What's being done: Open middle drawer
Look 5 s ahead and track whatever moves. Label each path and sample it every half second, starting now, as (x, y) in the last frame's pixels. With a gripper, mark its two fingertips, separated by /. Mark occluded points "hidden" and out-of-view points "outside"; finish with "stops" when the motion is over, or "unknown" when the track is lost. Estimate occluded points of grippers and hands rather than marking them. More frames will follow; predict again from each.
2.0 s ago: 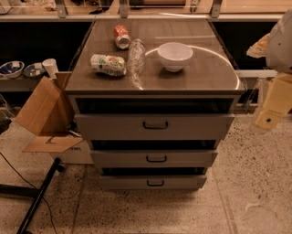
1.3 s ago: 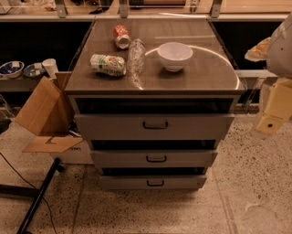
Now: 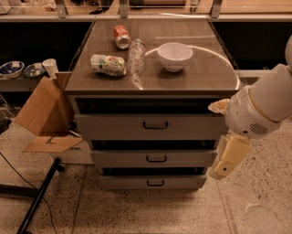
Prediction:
robot gripper: (209, 108)/(214, 176) (194, 126)/(197, 187) (187, 143)/(188, 198) (183, 154)/(183, 204) (181, 157)/(181, 206) (179, 165)/(178, 206) (177, 171)/(174, 207) (176, 172)/(170, 204) (176, 173)/(166, 202) (175, 168)/(162, 194) (176, 160)/(159, 185)

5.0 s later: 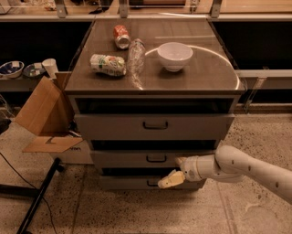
gray drawer with black handle: (154, 154) (154, 154) (154, 154) (154, 154) (154, 154) (154, 154) (154, 155) (154, 157) (154, 159) (154, 160) (154, 162)
robot gripper: (176, 160)/(159, 185) (176, 154)/(158, 178) (177, 150)/(157, 173) (176, 145)/(156, 168) (174, 144)/(153, 166) (171, 144)/(151, 165) (169, 145)/(149, 165) (171, 150)/(151, 168) (172, 154)/(152, 171) (173, 158)/(153, 174) (173, 162)/(154, 178)

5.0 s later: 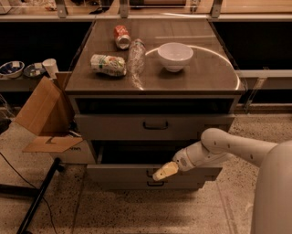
gray drawer with black handle: (154, 162) (155, 163) (155, 164) (155, 166) (155, 166) (155, 171) (156, 176) (156, 178) (156, 180) (156, 183) (156, 184)
robot gripper: (173, 162)/(154, 178) (174, 165)/(154, 180) (174, 167)/(154, 181) (175, 169)/(155, 182) (174, 170)/(154, 183) (175, 179)/(154, 188) (174, 189)/(154, 197) (175, 193)/(154, 200) (176, 197)/(156, 202) (178, 202)/(157, 206) (182, 205)/(160, 207)

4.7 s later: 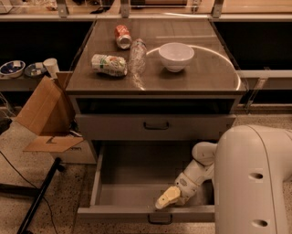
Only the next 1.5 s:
robot gripper: (179, 203)/(157, 207) (184, 205)/(161, 207) (186, 202)/(162, 204) (187, 197)/(163, 199)

